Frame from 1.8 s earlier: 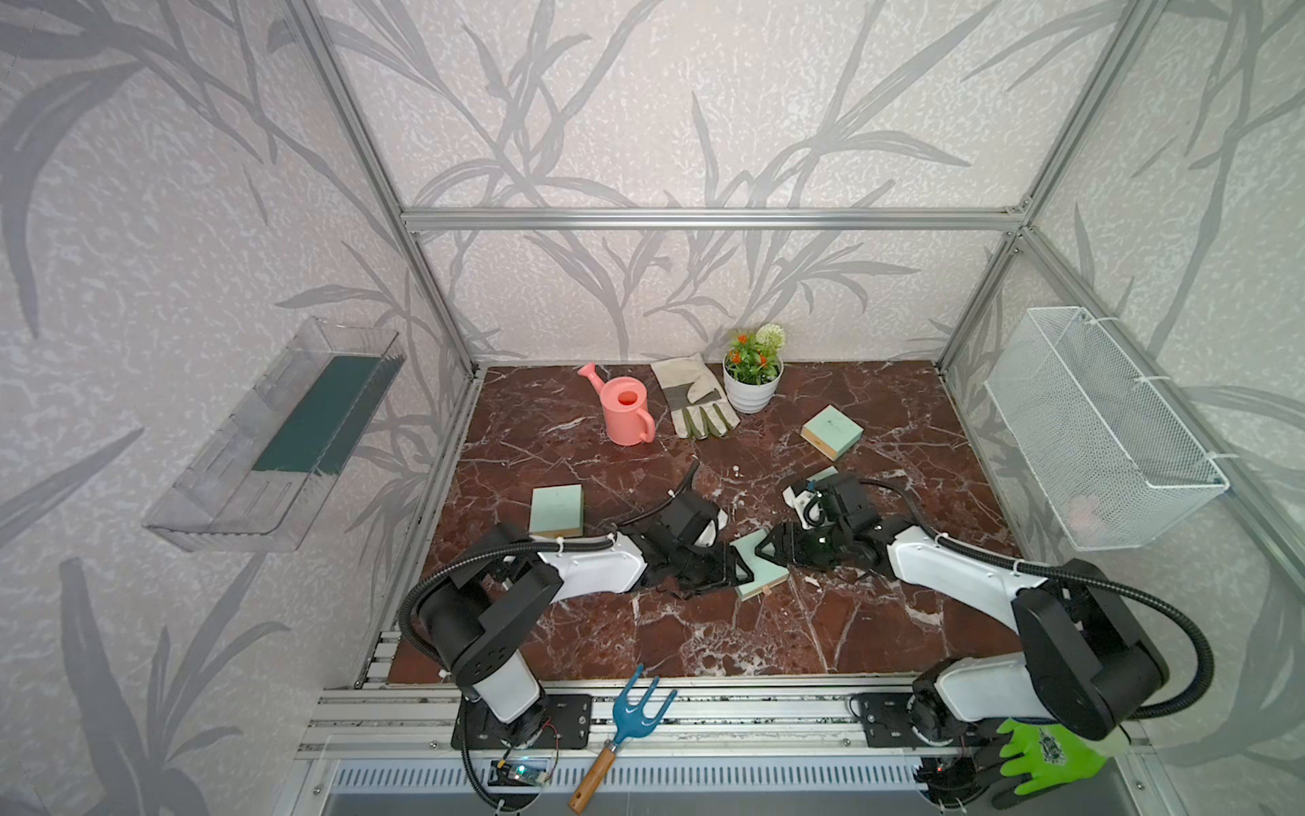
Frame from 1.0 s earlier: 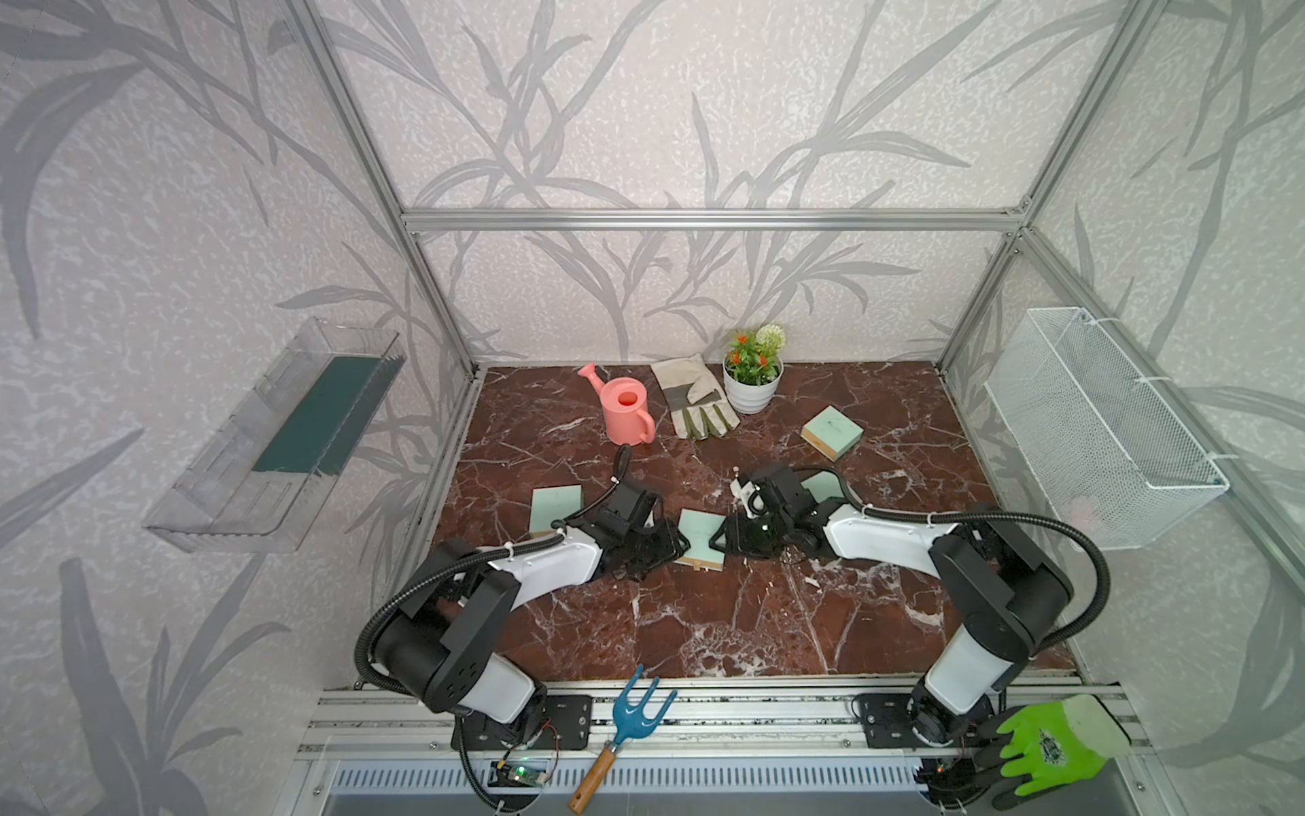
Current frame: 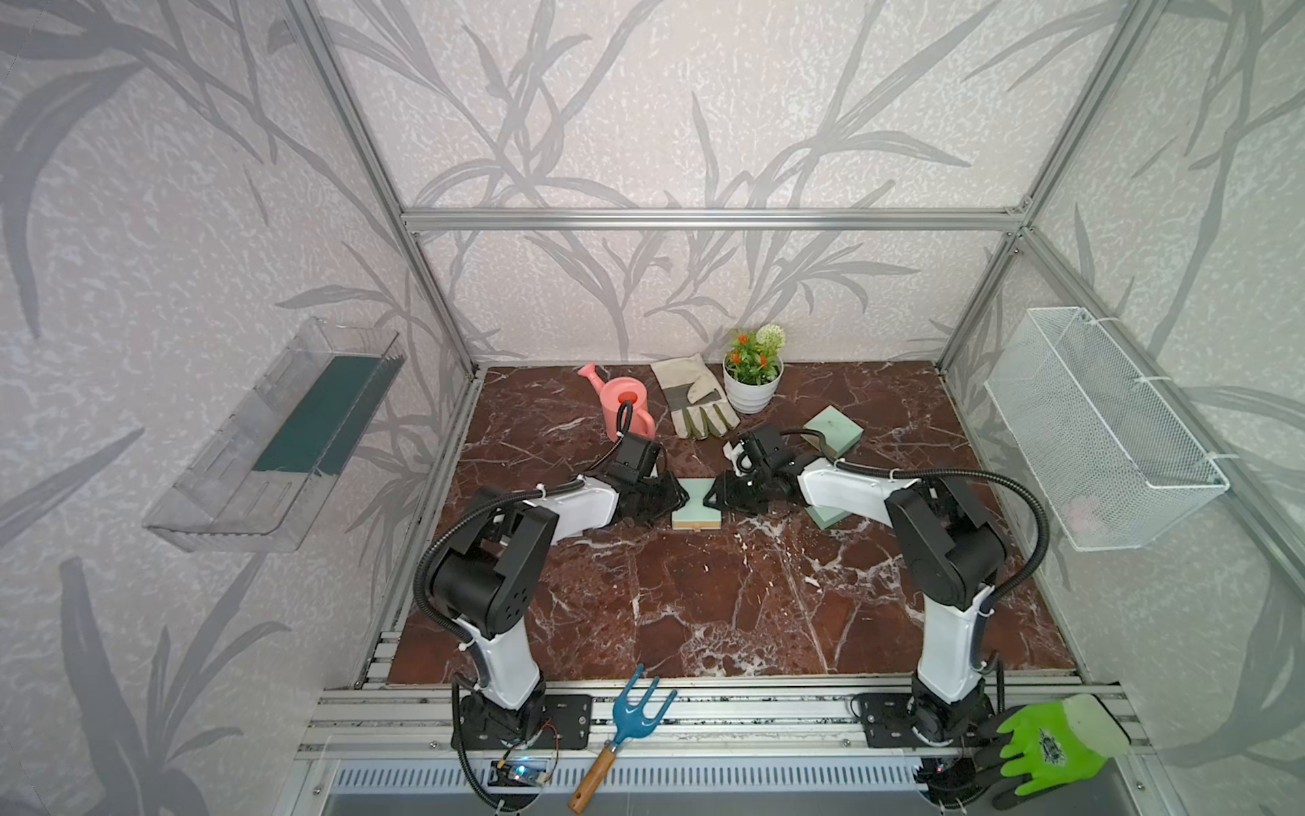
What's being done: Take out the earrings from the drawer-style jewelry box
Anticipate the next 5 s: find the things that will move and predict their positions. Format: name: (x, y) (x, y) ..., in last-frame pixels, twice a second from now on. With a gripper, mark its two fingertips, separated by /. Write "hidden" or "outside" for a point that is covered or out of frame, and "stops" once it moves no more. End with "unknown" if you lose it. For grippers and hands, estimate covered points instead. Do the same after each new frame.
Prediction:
mint green jewelry box: (828, 498) (828, 498) (828, 498) (828, 498) (828, 498) (828, 498) (819, 505) (818, 506) (818, 506) (811, 520) (803, 534)
robot's left gripper: (674, 506)/(689, 497) (683, 488)/(696, 481) (683, 489)/(697, 481) (667, 478)/(681, 469) (634, 473)/(670, 451) (630, 496)/(670, 491) (631, 498)/(670, 494) (630, 499)/(670, 494) (631, 500)/(670, 495) (631, 499)/(670, 495) (685, 522)/(712, 519)
robot's right gripper: (702, 502)/(717, 506) (710, 490)/(725, 494) (711, 486)/(726, 491) (714, 476)/(730, 481) (783, 446)/(821, 461) (812, 459)/(855, 476) (806, 490)/(845, 508) (817, 477)/(859, 496) (787, 454)/(824, 469) (788, 485)/(822, 502) (797, 507)/(823, 520)

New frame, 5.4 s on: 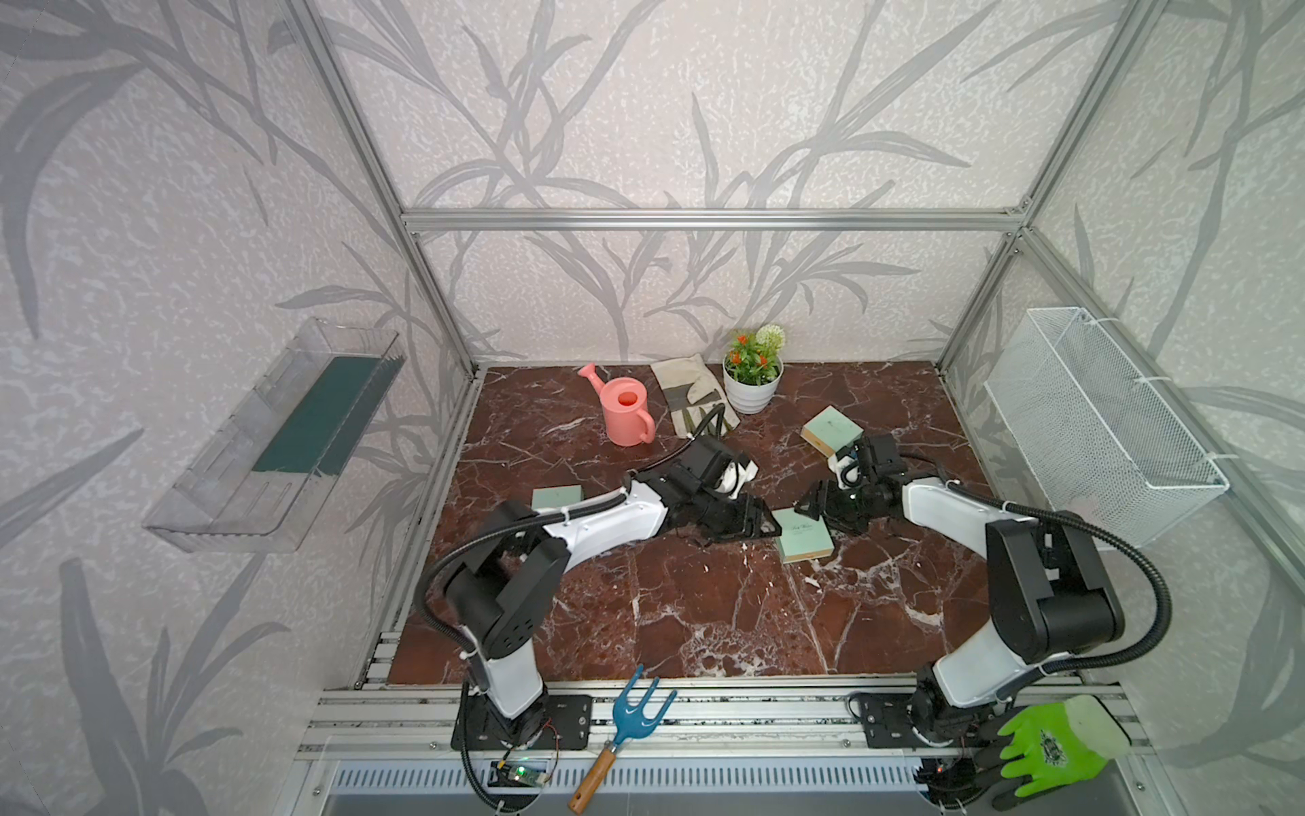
mint green jewelry box: (801, 534) (801, 534) (799, 538) (778, 558) (750, 569) (725, 568) (716, 567) stops
robot's left gripper: (754, 535)/(779, 532) (768, 531)/(791, 526) (776, 535)/(797, 530) (752, 560)/(774, 556) (709, 582)/(733, 579) (677, 584)/(703, 581) (685, 556)/(706, 553) (703, 571)/(721, 567) stops
robot's right gripper: (796, 508)/(820, 520) (794, 509)/(818, 521) (795, 509)/(817, 520) (772, 531)/(795, 539) (719, 544)/(742, 548) (702, 536)/(729, 539) (747, 553)/(770, 555) (744, 587)/(759, 589) (736, 584)/(748, 586) (734, 585)/(743, 587) (729, 580)/(732, 581)

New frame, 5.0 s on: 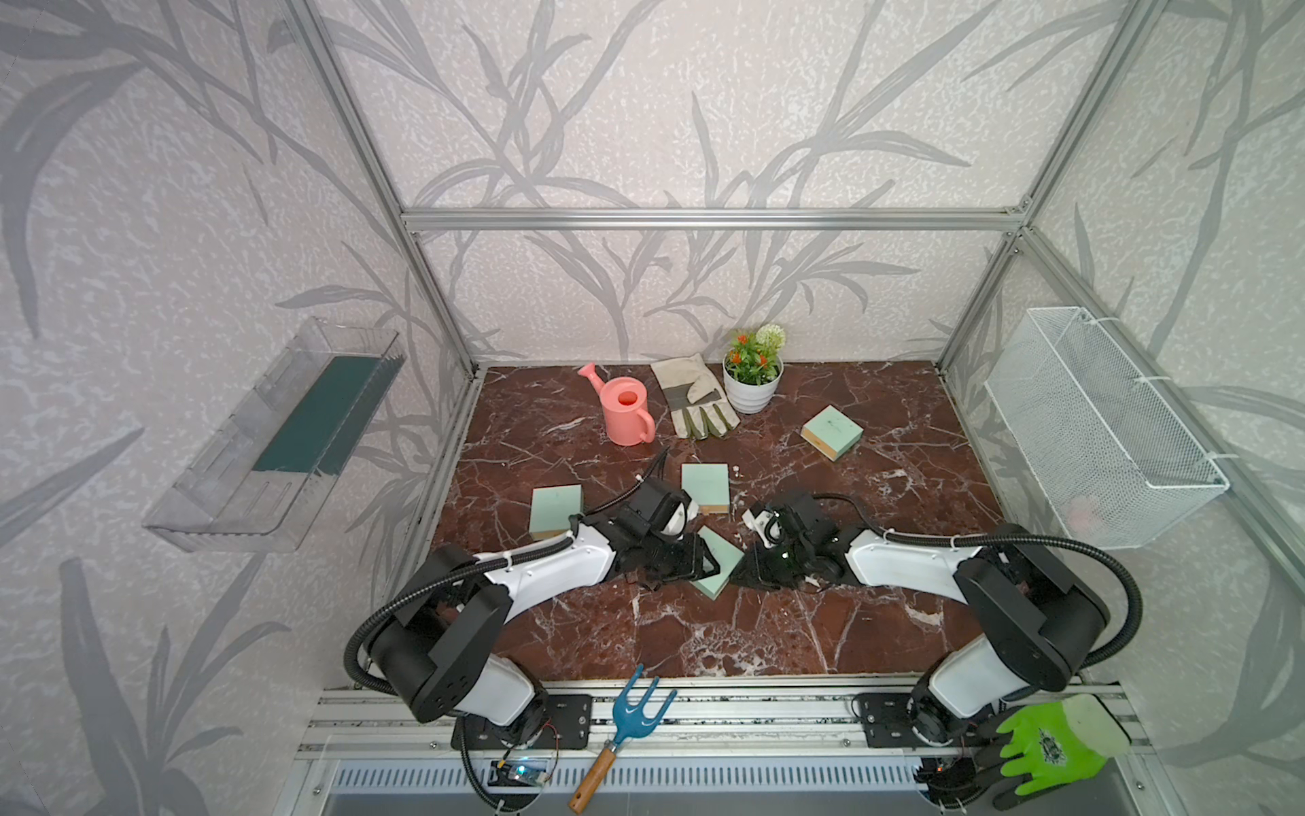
mint green jewelry box: (712, 563) (716, 565) (719, 570) (723, 577) (725, 579) (724, 579) (724, 579) (725, 579) (728, 579) stops
robot's left gripper: (702, 573)/(719, 571) (699, 573)/(717, 570) (699, 572)/(717, 569) (698, 570)/(716, 567) (698, 563)/(715, 566) (736, 594)/(737, 594) (747, 602)/(748, 602) (746, 600)/(747, 601) (746, 594)/(747, 594) stops
robot's right gripper: (729, 580)/(732, 581) (733, 588)/(734, 588) (740, 593)/(741, 593) (751, 603)/(751, 603) (751, 601)/(752, 601) (755, 599)/(755, 600) (755, 599)/(756, 599) (755, 599)/(756, 599) (758, 595)/(759, 595) (767, 599)/(767, 599) (775, 602)/(776, 602)

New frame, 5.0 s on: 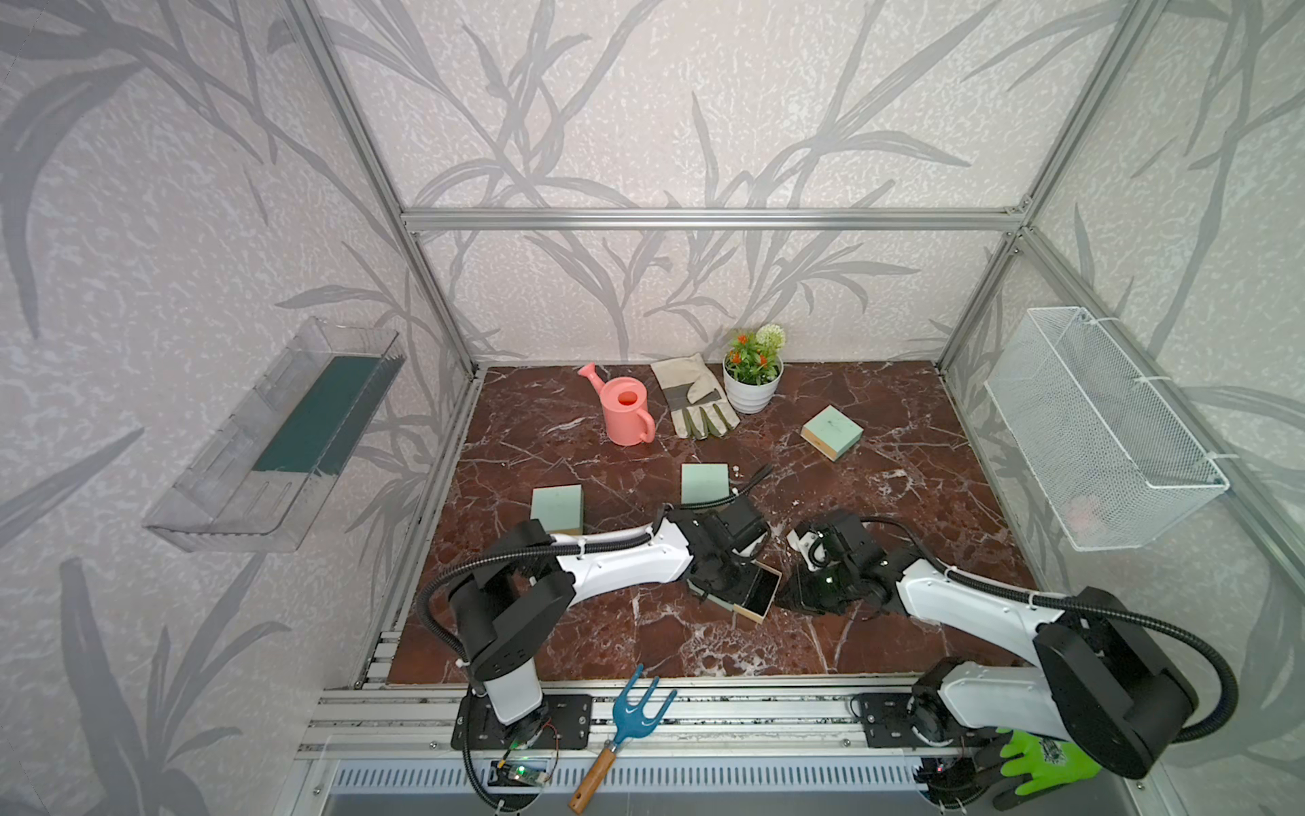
robot's left gripper: (742, 590)/(743, 591) (742, 589)/(743, 590) (741, 589)/(742, 590) (742, 589)/(743, 590) (741, 558)/(744, 559) (647, 509)/(696, 521) (632, 527)/(681, 540) stops
robot's right gripper: (776, 602)/(777, 602) (782, 605)/(783, 605) (786, 608)/(787, 608) (787, 608)/(792, 609) (794, 578)/(804, 578) (767, 566)/(777, 564) (754, 581)/(762, 579) (755, 585)/(761, 583) (756, 585)/(759, 584) (761, 577)/(762, 577) (794, 484)/(795, 484)

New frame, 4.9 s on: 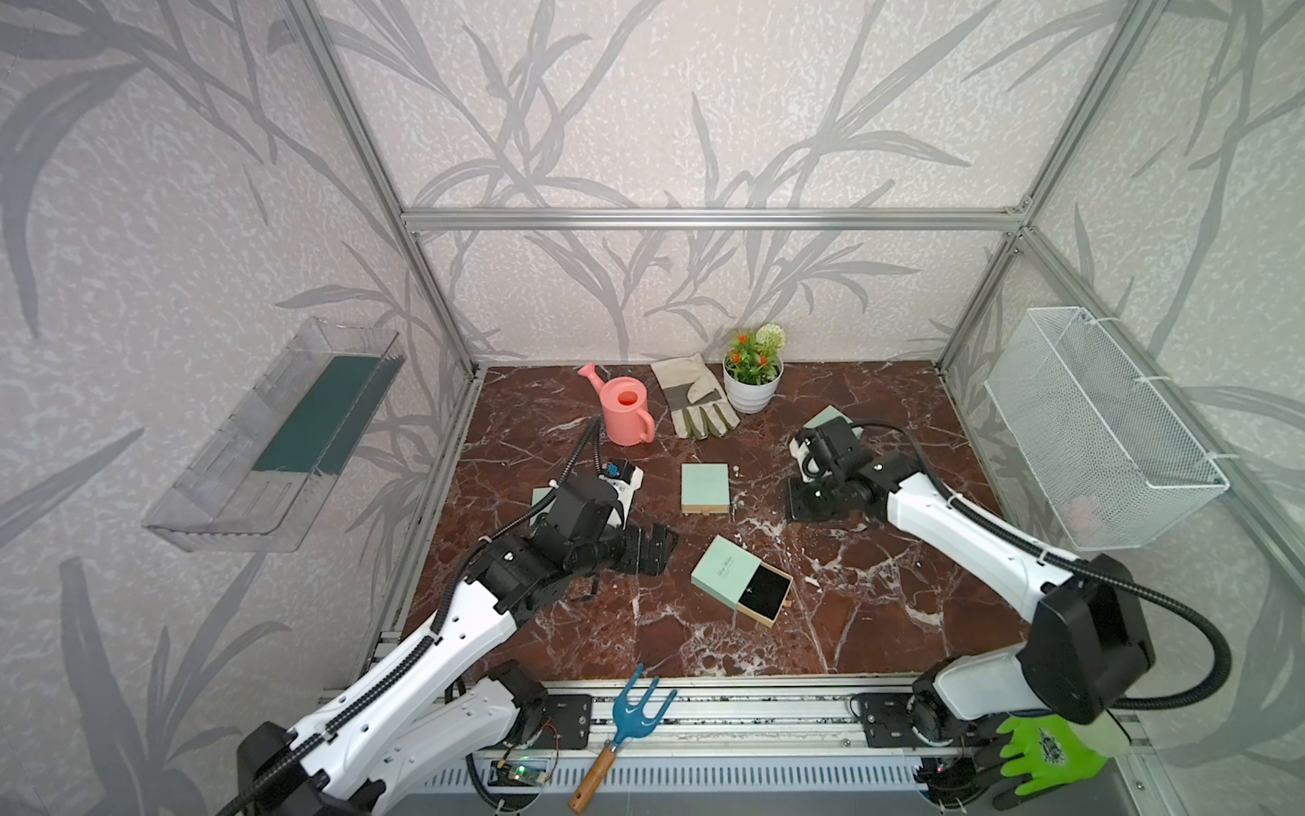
robot's right gripper: (785, 509)/(786, 509) (798, 471)/(799, 471) (801, 480)/(802, 480) (802, 481)/(807, 480) (799, 478)/(806, 478) (800, 469)/(810, 469) (767, 523)/(789, 514) (746, 588)/(760, 578) (742, 591)/(751, 584) stops

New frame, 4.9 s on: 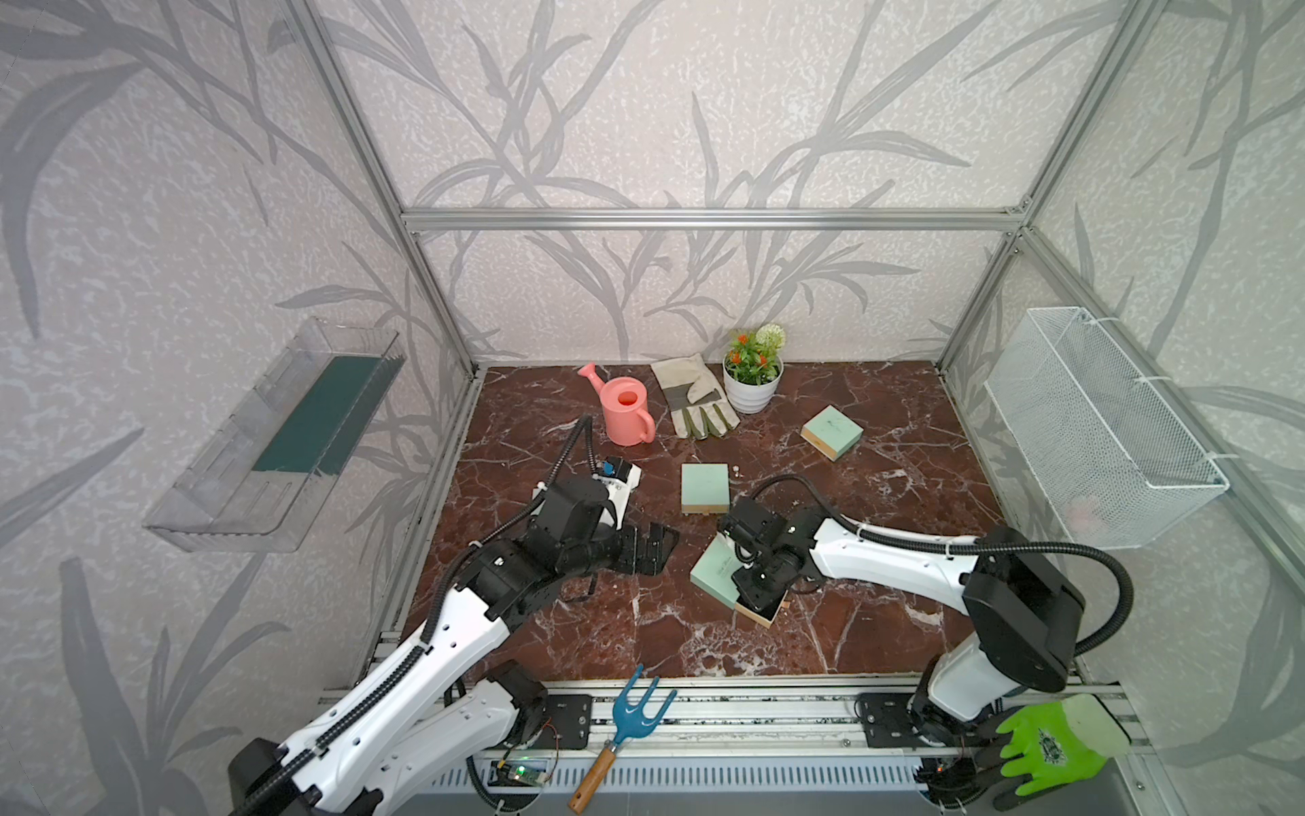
small earring: (752, 592) (752, 592) (752, 592) hidden hidden hidden hidden hidden (797, 502) stops
robot's right gripper: (747, 595)/(753, 590) (749, 595)/(753, 592) (751, 593)/(751, 592) (755, 590)/(756, 589) (781, 546)/(782, 546) (813, 503)/(814, 503) (806, 499)/(807, 499) stops

